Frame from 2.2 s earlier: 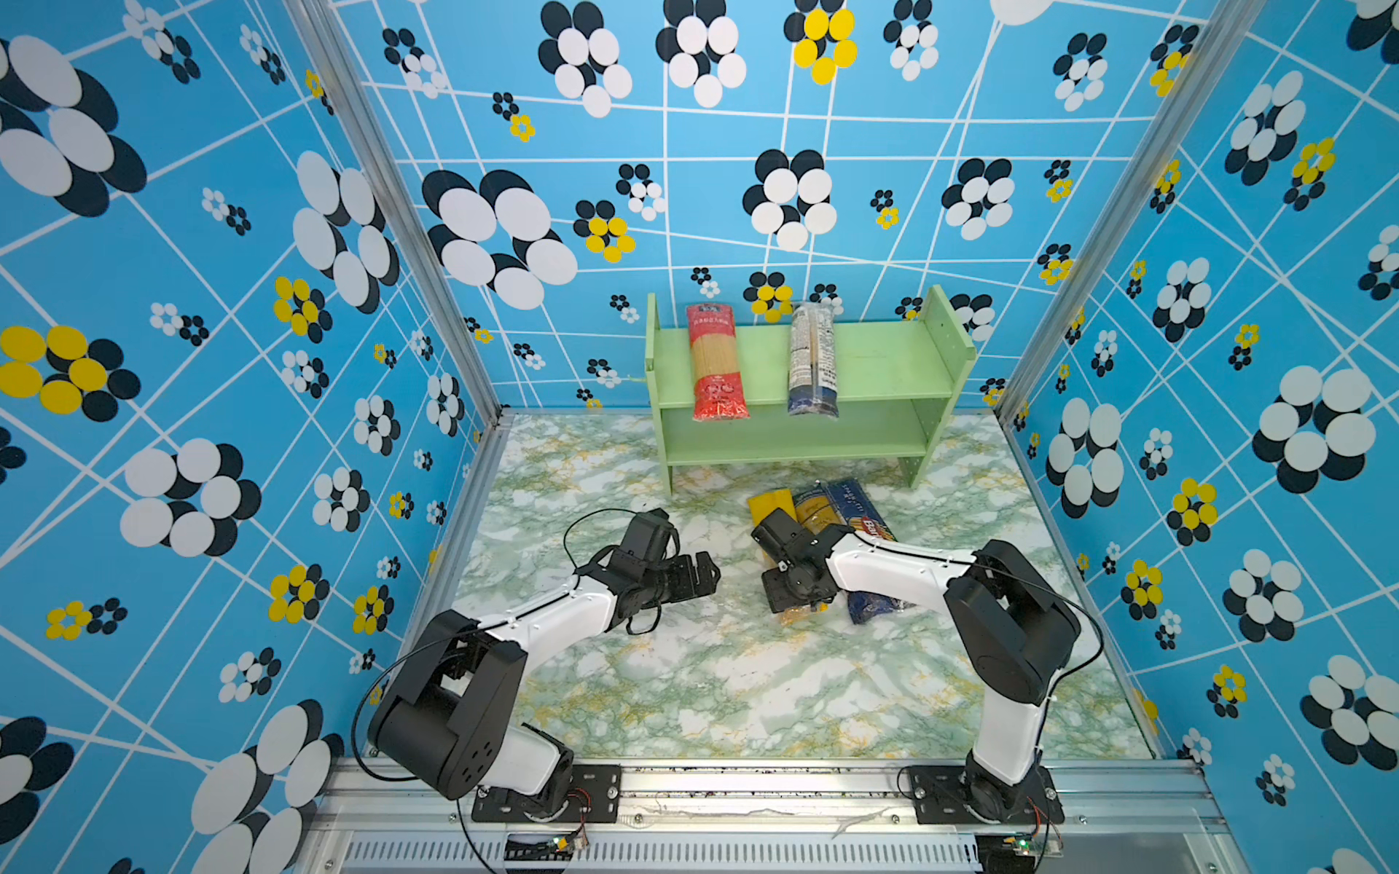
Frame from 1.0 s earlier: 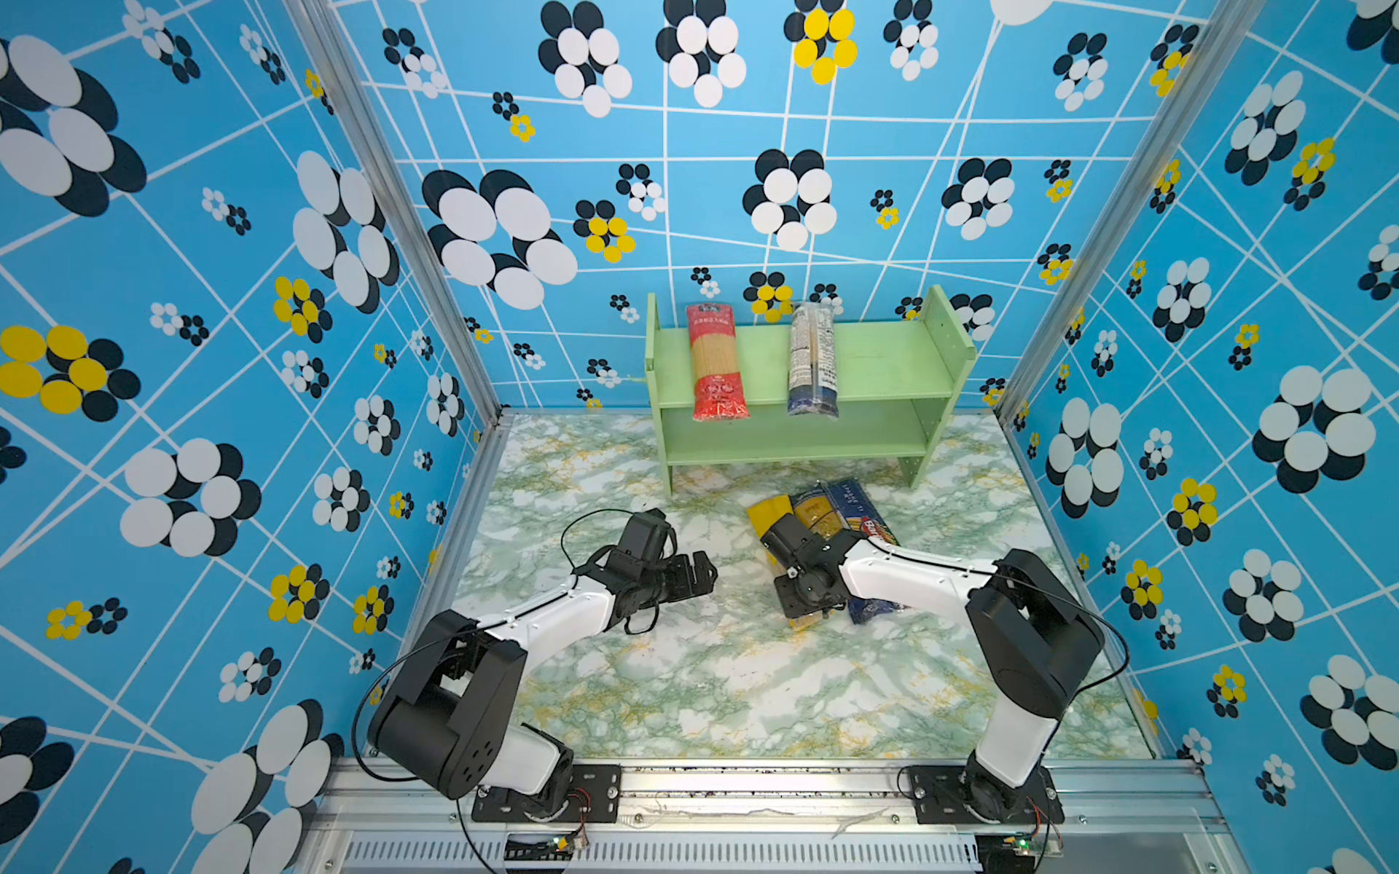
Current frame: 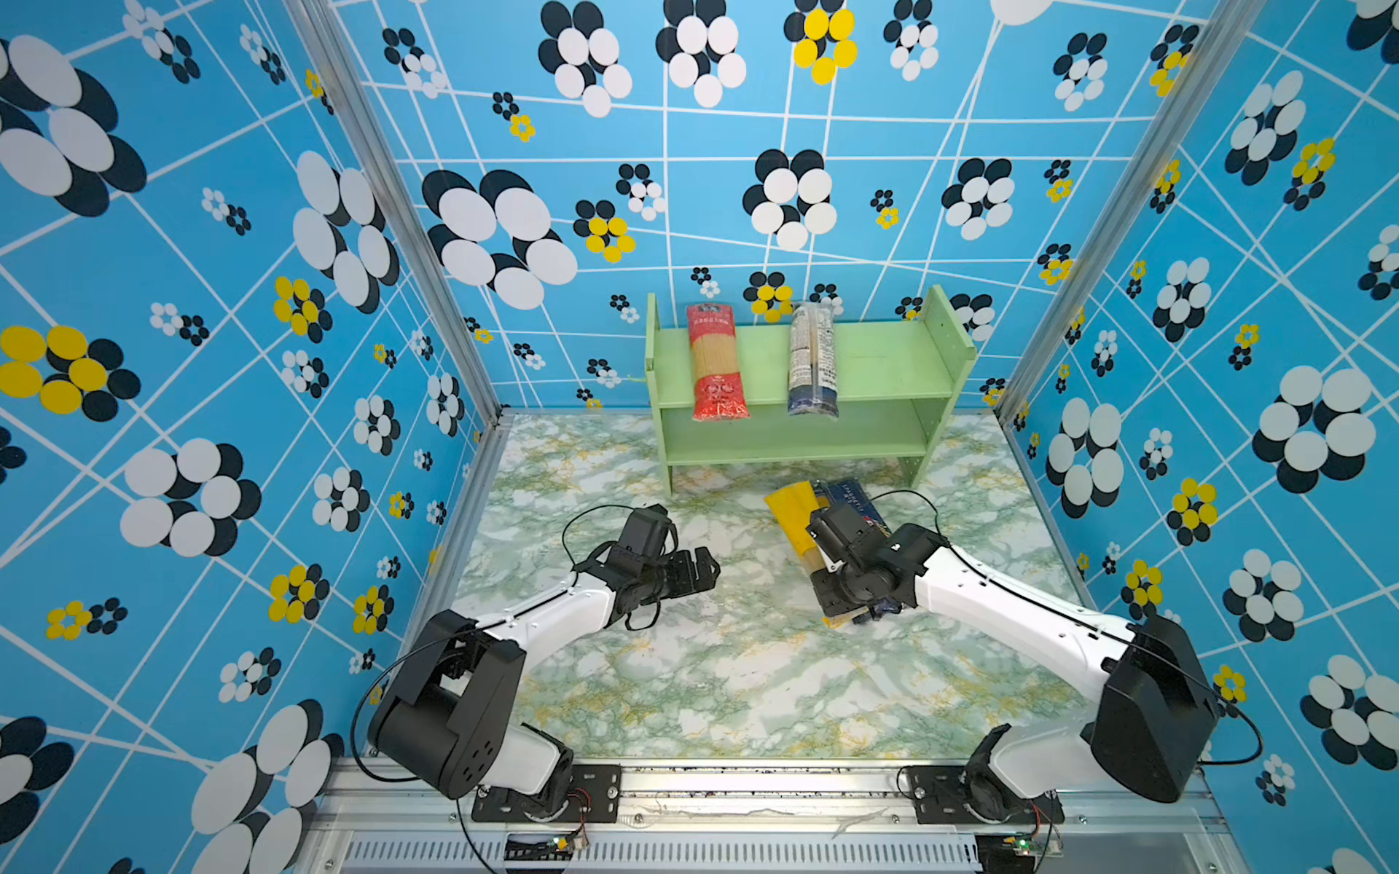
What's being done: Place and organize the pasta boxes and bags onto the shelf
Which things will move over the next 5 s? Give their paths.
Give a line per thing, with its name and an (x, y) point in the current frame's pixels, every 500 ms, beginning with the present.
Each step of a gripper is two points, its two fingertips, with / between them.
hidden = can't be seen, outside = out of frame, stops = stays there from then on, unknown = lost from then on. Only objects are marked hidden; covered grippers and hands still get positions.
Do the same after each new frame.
yellow spaghetti bag: (818, 551) (871, 557) (934, 542) (965, 477) (957, 369) (944, 299) (920, 293) (903, 308) (895, 321) (890, 323) (901, 328)
robot's right gripper: (821, 595)/(840, 588) (866, 608)/(888, 604) (931, 608)/(956, 609) (953, 547)/(981, 548) (946, 436)/(974, 433) (934, 362)/(960, 358) (910, 344)/(933, 341) (892, 355)/(913, 353) (881, 365)/(901, 364) stops

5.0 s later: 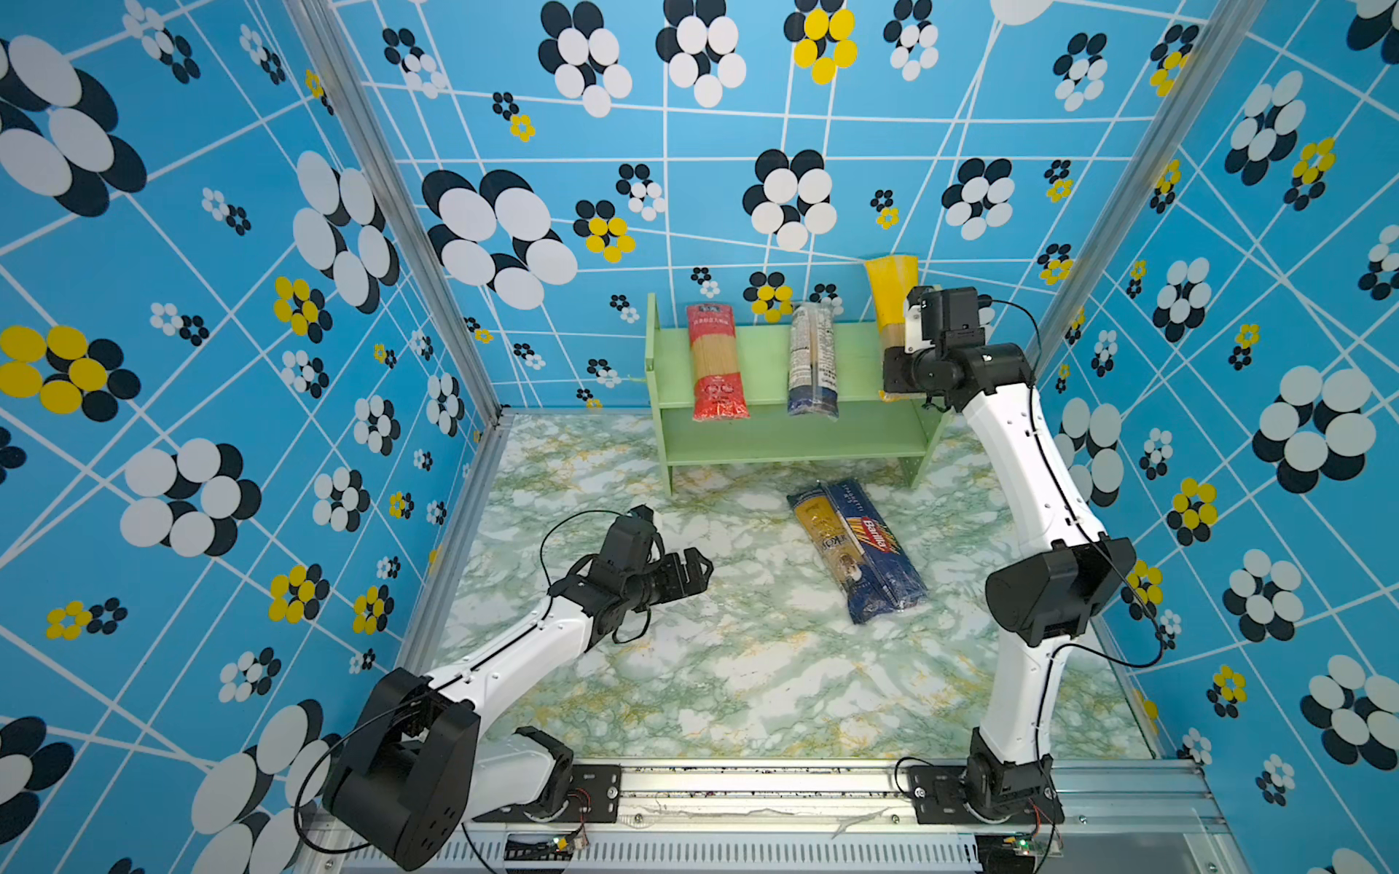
yellow spaghetti bag: (901, 328) (903, 332) (900, 336) (899, 339) (899, 342) (894, 354) stops
robot's left gripper: (666, 581)/(711, 567) (666, 583)/(711, 569) (666, 583)/(711, 569) (666, 583)/(711, 569) (666, 583)/(711, 569) (665, 585)/(710, 571) (665, 586)/(710, 572) (665, 586)/(710, 572) (666, 587)/(711, 573) (677, 579)/(721, 563) (699, 568)/(745, 554)
robot's right gripper: (887, 367)/(908, 366) (889, 372)/(910, 372) (887, 372)/(908, 372) (885, 377)/(906, 377) (885, 377)/(907, 377) (884, 372)/(910, 372) (883, 366)/(923, 366) (892, 366)/(941, 365) (876, 432)/(929, 427) (877, 513)/(927, 511) (867, 562)/(913, 567)

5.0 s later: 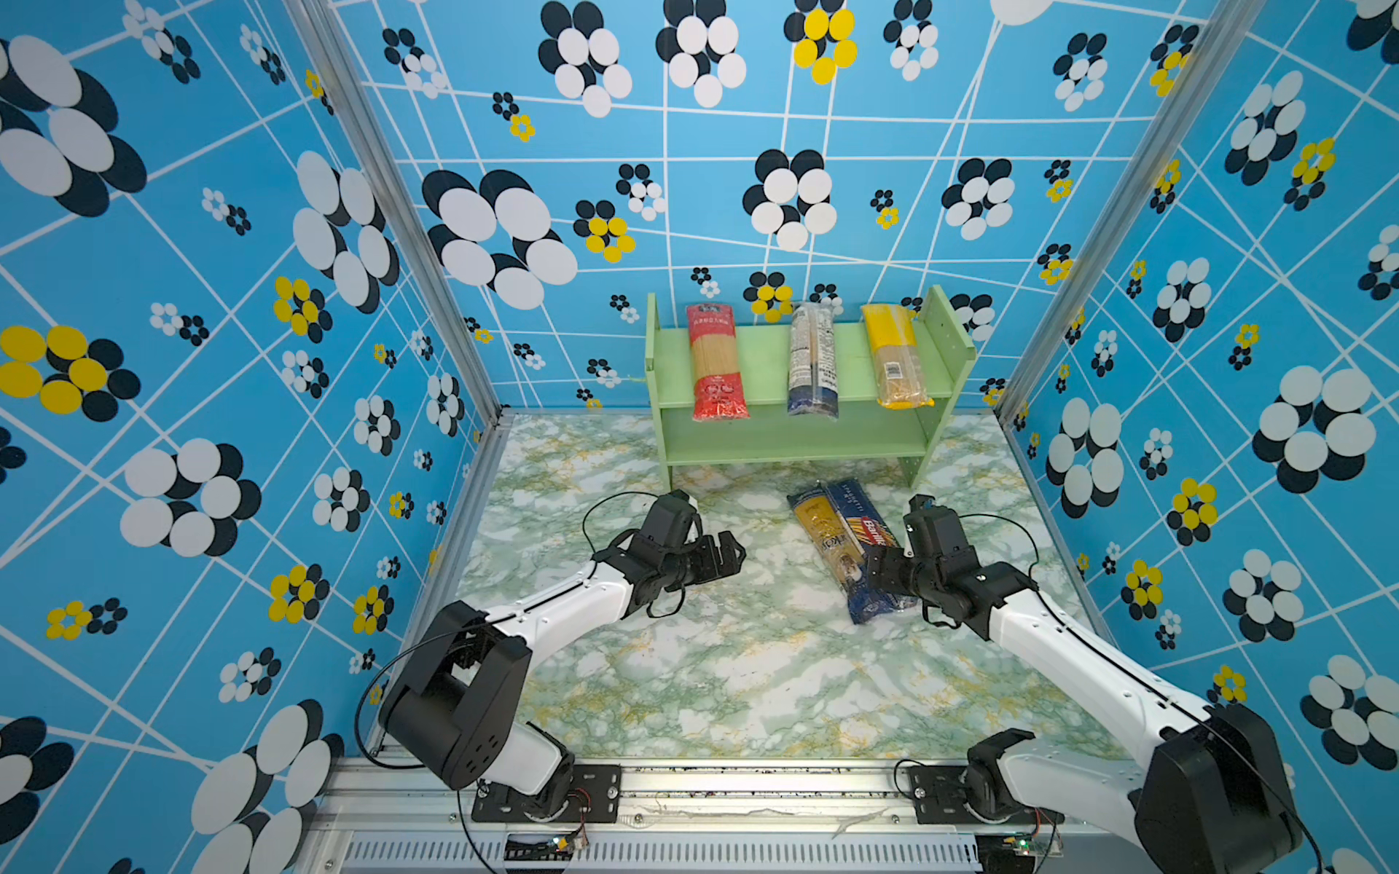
blue and clear spaghetti bag: (842, 553) (842, 553) (842, 553) (842, 553) (836, 552) (811, 550) (794, 548) stops
robot's left gripper: (699, 568)/(745, 554) (720, 560)/(767, 547) (720, 558)/(767, 546) (696, 581)/(740, 567) (690, 581)/(734, 566) (687, 582)/(730, 567) (692, 586)/(737, 575) (732, 582)/(782, 586) (748, 582)/(799, 592) (758, 577)/(808, 590) (767, 574)/(817, 592)
robot's right gripper: (867, 561)/(913, 567) (874, 572)/(922, 581) (874, 564)/(923, 572) (874, 566)/(926, 572) (871, 572)/(922, 574) (830, 576)/(881, 577) (816, 576)/(867, 577) (846, 570)/(900, 577) (854, 576)/(909, 584) stops

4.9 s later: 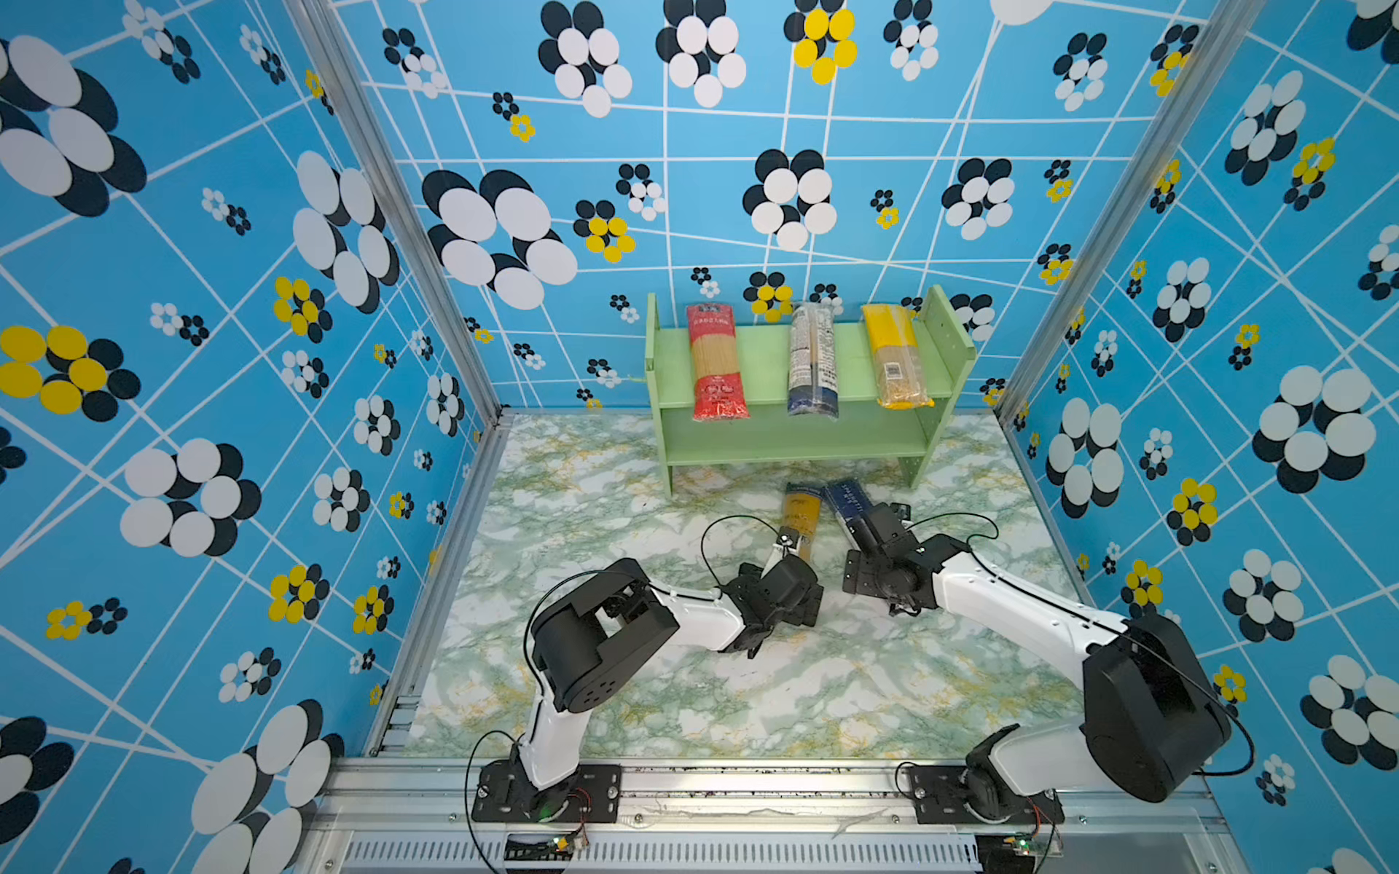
blue and clear spaghetti bag: (794, 548) (792, 548) (789, 548) (785, 548) (783, 540) (759, 548) (728, 548) (723, 538) (727, 537) (733, 530) (740, 512)
robot's left gripper: (764, 574)/(815, 590) (764, 576)/(811, 593) (764, 577)/(808, 592) (767, 577)/(792, 583) (772, 571)/(786, 573) (748, 581)/(763, 581) (716, 584)/(731, 584) (715, 575)/(731, 575) stops

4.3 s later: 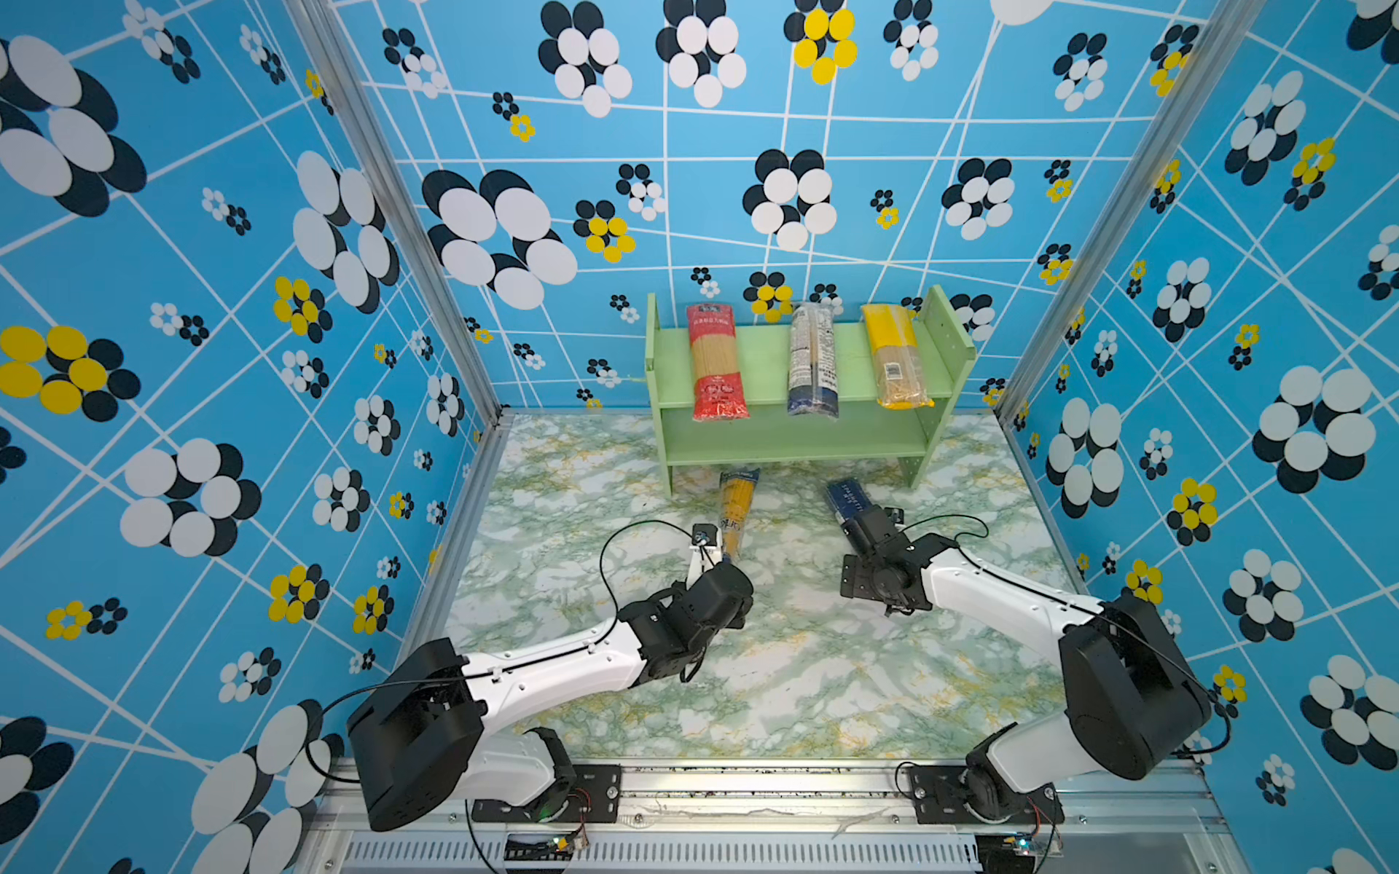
blue and clear spaghetti bag: (730, 538) (737, 519) (744, 501) (751, 481) (758, 459) (768, 436) (770, 420) (771, 410) stops
robot's left gripper: (717, 578)/(733, 579) (722, 573)/(739, 574) (722, 562)/(739, 563) (738, 536)/(756, 537) (746, 511)/(763, 512) (759, 486)/(775, 487) (759, 477)/(775, 478) (763, 460)/(779, 461) stops

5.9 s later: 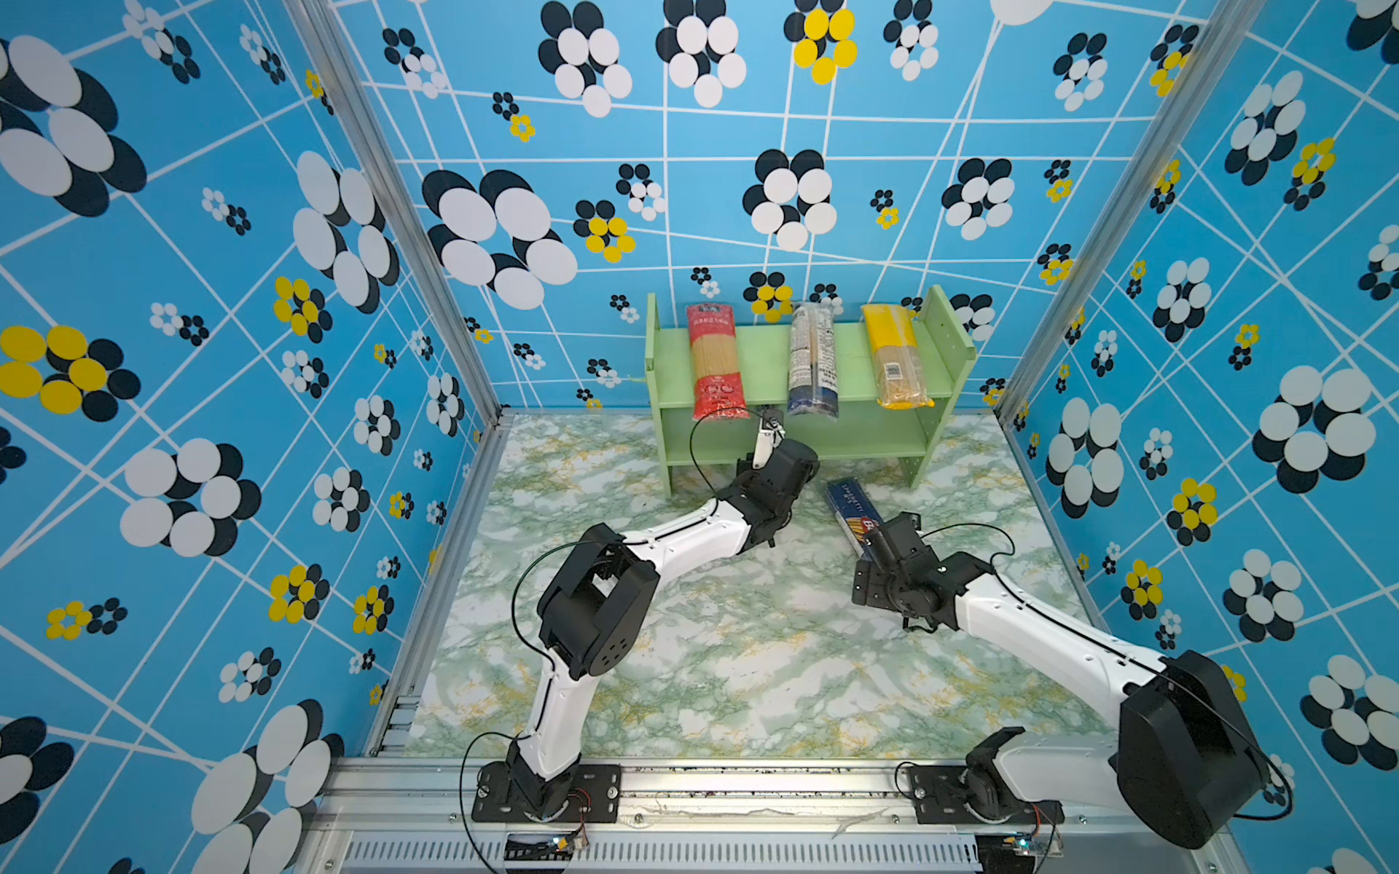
robot's left gripper: (758, 453)/(773, 454) (758, 450)/(773, 450) (758, 454)/(773, 455) (748, 437)/(787, 436) (745, 435)/(790, 434) (740, 441)/(794, 439) (738, 454)/(791, 454) (739, 456)/(794, 457) (736, 464)/(791, 465) (733, 469)/(790, 471) (730, 483)/(787, 485)

